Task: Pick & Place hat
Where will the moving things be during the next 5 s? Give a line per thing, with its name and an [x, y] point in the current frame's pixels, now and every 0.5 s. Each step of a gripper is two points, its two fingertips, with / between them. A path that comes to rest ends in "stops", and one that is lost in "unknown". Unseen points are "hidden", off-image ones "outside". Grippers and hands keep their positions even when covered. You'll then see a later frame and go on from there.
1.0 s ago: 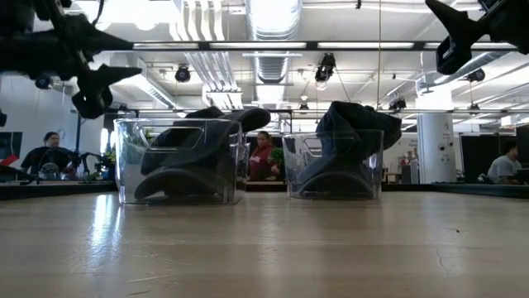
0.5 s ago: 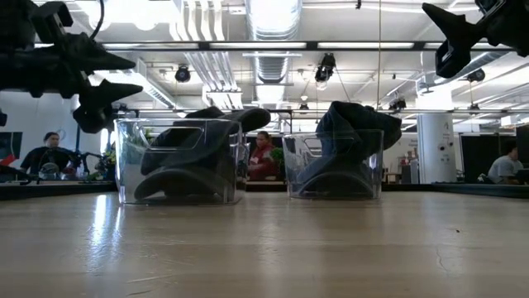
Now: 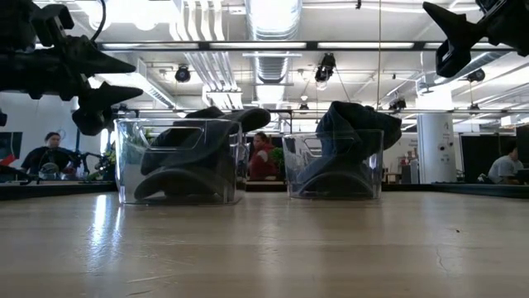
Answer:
robot's left gripper: [138, 97]/[134, 77] [138, 97]/[134, 78] [138, 97]/[134, 78] [138, 97]/[134, 78] [137, 91]/[131, 71] [134, 81]/[124, 73] [134, 80]/[125, 69] stops
robot's right gripper: outside/[426, 1] outside/[413, 17] [451, 18]/[427, 32] [449, 40]/[426, 56] [447, 44]/[425, 59] stops

